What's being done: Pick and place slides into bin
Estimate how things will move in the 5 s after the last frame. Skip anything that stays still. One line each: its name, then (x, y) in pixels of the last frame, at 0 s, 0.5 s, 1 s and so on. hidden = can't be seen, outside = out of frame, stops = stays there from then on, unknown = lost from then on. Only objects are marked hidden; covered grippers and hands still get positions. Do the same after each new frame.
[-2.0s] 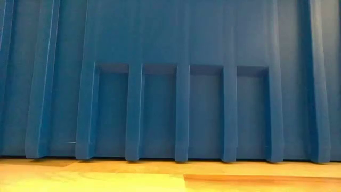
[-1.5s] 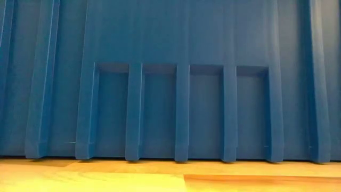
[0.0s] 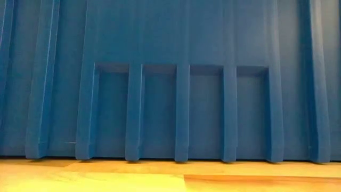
blue plastic bin: (182, 77) (182, 77) (152, 77) (120, 77) (112, 77) (130, 77) (145, 77) stops

